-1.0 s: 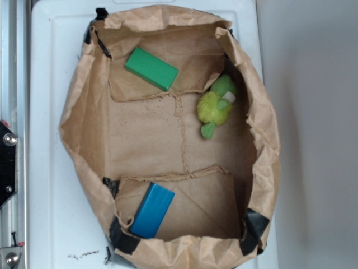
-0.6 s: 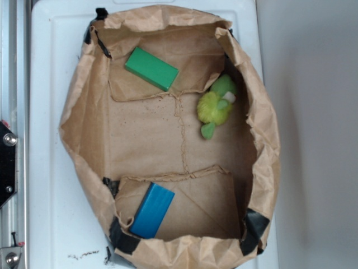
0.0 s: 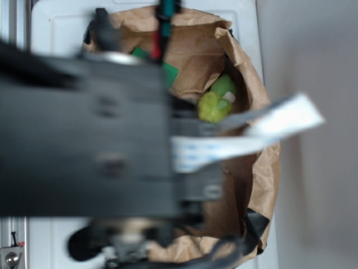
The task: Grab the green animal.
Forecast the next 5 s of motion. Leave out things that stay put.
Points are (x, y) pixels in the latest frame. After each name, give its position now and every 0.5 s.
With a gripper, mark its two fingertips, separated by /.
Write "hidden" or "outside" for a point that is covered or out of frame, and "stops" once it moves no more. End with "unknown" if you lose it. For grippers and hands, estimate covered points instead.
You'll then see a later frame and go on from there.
robot's right gripper: (119, 132)/(129, 212) (199, 110)/(212, 178) (220, 91)/(222, 149) (200, 110)/(195, 163) (203, 108)/(196, 161) (203, 108)/(196, 160) (210, 116)/(211, 169) (204, 128)/(219, 177) (201, 124)/(225, 168) (209, 109)/(241, 147) (209, 101)/(245, 135)

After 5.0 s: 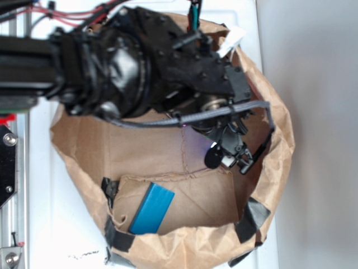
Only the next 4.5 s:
green plush animal: hidden (217, 105) (218, 104) (218, 105) (217, 109) (216, 118) (207, 126) (196, 134) (169, 124) (161, 121)
robot's right gripper: (209, 101)/(245, 135) (213, 94)/(252, 124) (217, 83)/(258, 110) (216, 73)/(256, 99) (226, 86)/(249, 107) (228, 99)/(242, 125) (227, 112)/(234, 142) (213, 115)/(214, 148) (186, 107)/(188, 142) (175, 102)/(179, 140)

